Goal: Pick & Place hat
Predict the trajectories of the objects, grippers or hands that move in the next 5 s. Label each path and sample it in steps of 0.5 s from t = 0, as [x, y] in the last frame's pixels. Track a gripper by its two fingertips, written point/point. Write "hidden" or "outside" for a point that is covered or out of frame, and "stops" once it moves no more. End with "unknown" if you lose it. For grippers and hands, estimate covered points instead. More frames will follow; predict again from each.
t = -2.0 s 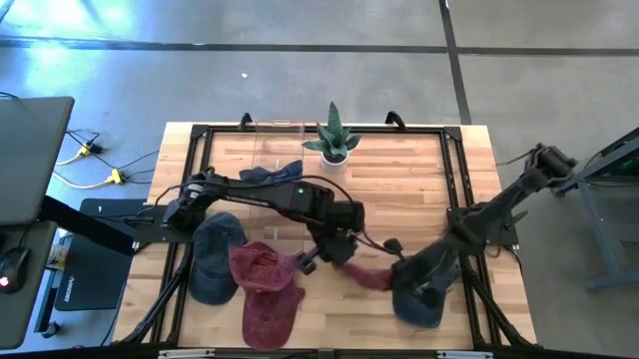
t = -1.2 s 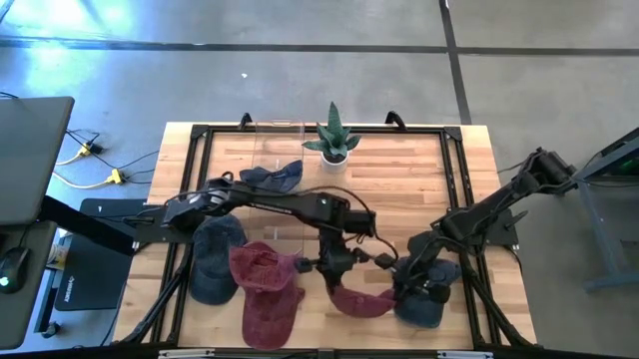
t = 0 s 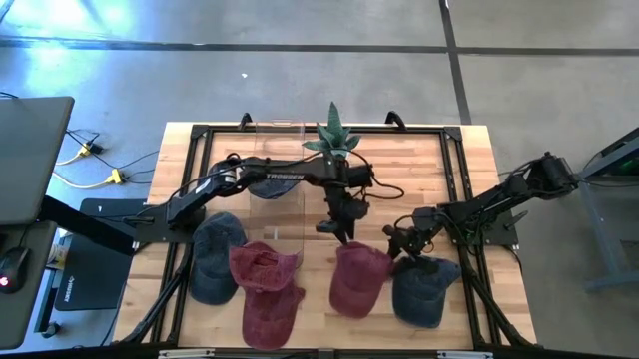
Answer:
maroon cap: [359, 279] [360, 276] [360, 273] [360, 273] [361, 274] [366, 278] [367, 278] [363, 264] [357, 246] [324, 216] [296, 194]
robot's left gripper: [351, 241]/[345, 246] [356, 233]/[350, 240] [376, 231]/[371, 238] [375, 236]/[368, 247] [370, 260]/[363, 265] [380, 263]/[374, 268] [383, 262]/[380, 265] [372, 267]/[371, 267] [358, 238]/[358, 238] [325, 195]/[325, 195] [296, 187]/[296, 187]
robot's right gripper: [391, 276]/[384, 268] [397, 274]/[389, 265] [390, 265]/[384, 255] [390, 265]/[384, 256] [390, 265]/[384, 256] [390, 265]/[385, 256] [390, 265]/[385, 256] [401, 273]/[393, 265] stops

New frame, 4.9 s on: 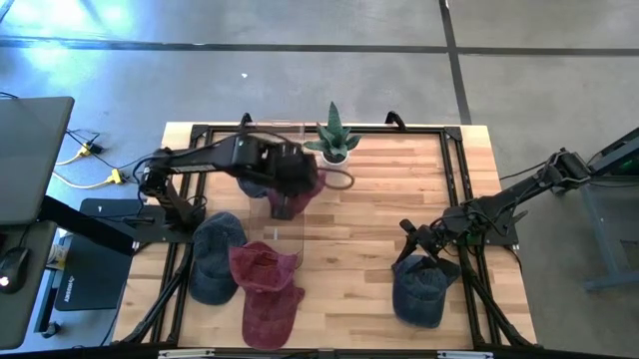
maroon cap: [297, 191] [292, 205] [281, 225] [275, 238] [269, 251] [268, 252] [268, 252] [270, 255] [272, 260] [272, 264] [272, 267]
clear plastic holder: [277, 231] [277, 231] [277, 231] [277, 231] [277, 231] [277, 231] [277, 231] [277, 233] [277, 237] [279, 241] [282, 244]
maroon cap: [262, 267] [262, 267] [262, 267] [262, 267] [262, 267] [262, 267] [262, 267] [261, 270] [261, 277] [261, 281] [261, 285]
maroon cap: [271, 315] [271, 315] [271, 315] [271, 315] [271, 315] [271, 315] [271, 315] [271, 317] [271, 320] [271, 324] [271, 328]
robot's left gripper: [299, 185]/[299, 185] [289, 202]/[289, 202] [278, 223]/[278, 223] [264, 256]/[264, 258] [260, 271]/[259, 282] [258, 277]/[256, 289] [262, 283]/[258, 295] [262, 246]/[262, 247] [261, 284]/[261, 284] [278, 255]/[278, 255] [284, 276]/[284, 276]

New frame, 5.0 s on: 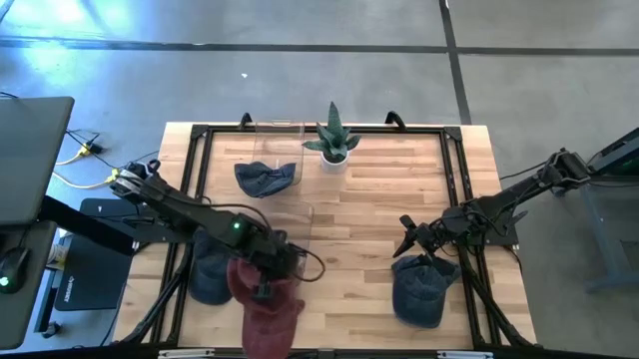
maroon cap: [272, 267] [272, 267] [271, 265] [270, 264] [270, 263] [268, 264] [268, 264] [269, 263] [268, 262] [266, 258] [265, 255]
clear plastic holder: [282, 244] [282, 244] [282, 244] [282, 244] [282, 244] [279, 244] [278, 243] [278, 243] [277, 242] [272, 236] [268, 231]
maroon cap: [261, 285] [261, 285] [261, 285] [261, 285] [261, 285] [261, 285] [262, 285] [263, 285] [262, 284] [261, 277] [260, 271]
robot's left gripper: [284, 276]/[284, 276] [248, 243]/[248, 243] [248, 269]/[248, 269] [255, 235]/[255, 235] [248, 221]/[248, 221] [258, 232]/[258, 232] [261, 252]/[261, 252] [269, 259]/[269, 259] stops
robot's right gripper: [401, 268]/[394, 258] [401, 268]/[394, 258] [401, 268]/[394, 258] [376, 257]/[374, 248] [330, 264]/[330, 264] [311, 237]/[311, 236] [322, 221]/[322, 221] [326, 279]/[326, 279] [319, 294]/[319, 294] [303, 285]/[303, 285] [299, 265]/[299, 265]

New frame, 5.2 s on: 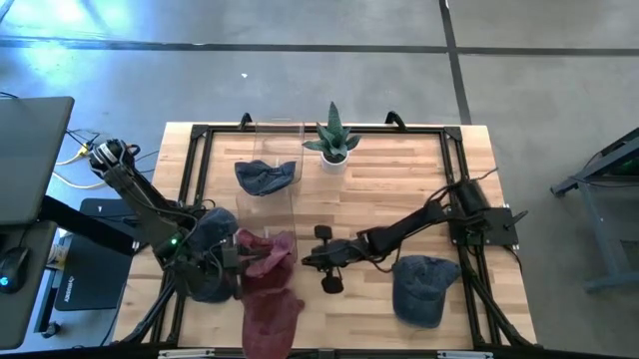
blue denim cap: [422, 291] [422, 291] [422, 289] [412, 279] [394, 234] [372, 235] [357, 257] [353, 261] [355, 259] stops
robot's left gripper: [271, 255]/[271, 255] [271, 254]/[271, 254] [294, 226]/[294, 226] [305, 210]/[305, 210] [309, 216]/[309, 216] stops
robot's right gripper: [304, 264]/[304, 264] [372, 254]/[372, 254] [426, 271]/[427, 261] [411, 266]/[414, 257] [391, 228]/[391, 227] [371, 249]/[371, 247] [364, 286]/[358, 273] [368, 268]/[366, 255] [375, 263]/[372, 250] [391, 294]/[380, 279] [375, 275]/[368, 264]

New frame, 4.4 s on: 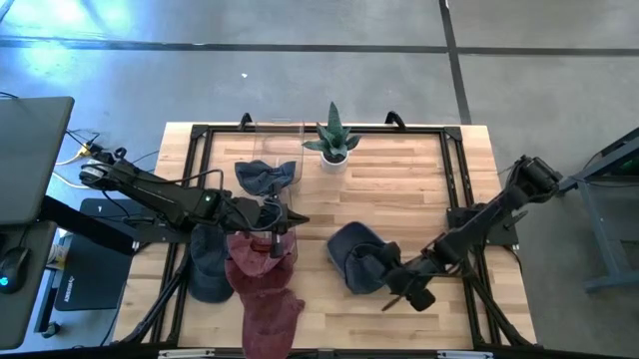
blue denim cap: [357, 258] [358, 259] [359, 259] [359, 267] [364, 272] [364, 265] [368, 256] [372, 247] [365, 248] [361, 254] [358, 259]
robot's left gripper: [310, 220]/[310, 220] [310, 219]/[310, 219] [310, 219]/[310, 219] [308, 220]/[308, 220] [308, 220]/[308, 220] [308, 220]/[308, 220] [309, 220]/[309, 220] [327, 233]/[327, 233] [352, 230]/[350, 248] [365, 249]/[356, 268] [359, 263]/[357, 267]
robot's right gripper: [391, 293]/[382, 278] [379, 282]/[371, 271] [376, 269]/[374, 265] [381, 287]/[377, 279] [388, 301]/[381, 290] [379, 272]/[378, 268] [387, 265]/[385, 260] [378, 263]/[376, 259] [369, 247]/[367, 242] [370, 249]/[367, 244] [380, 265]/[372, 256]

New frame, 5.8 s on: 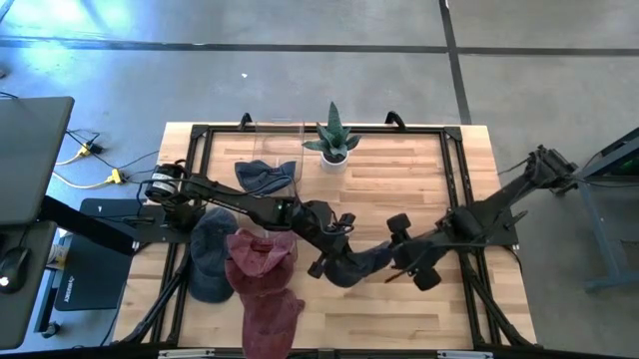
blue denim cap: [357, 263] [363, 278] [372, 296] [368, 293] [357, 295] [342, 304] [344, 302] [354, 297] [364, 301] stops
robot's left gripper: [358, 264]/[358, 265] [351, 278]/[349, 280] [367, 261]/[359, 275] [361, 298]/[344, 307] [348, 308]/[345, 309] [349, 304]/[347, 305] [349, 304]/[347, 304] [355, 295]/[354, 296] [360, 290]/[357, 293] [377, 273]/[367, 287] [373, 279]/[365, 291]
robot's right gripper: [392, 267]/[386, 253] [392, 288]/[392, 288] [387, 289]/[387, 289] [386, 287]/[386, 287] [393, 292]/[392, 291] [394, 302]/[384, 288] [390, 297]/[382, 282] [392, 308]/[386, 300] [395, 306]/[395, 305] [391, 299]/[390, 298] [391, 299]/[390, 298]

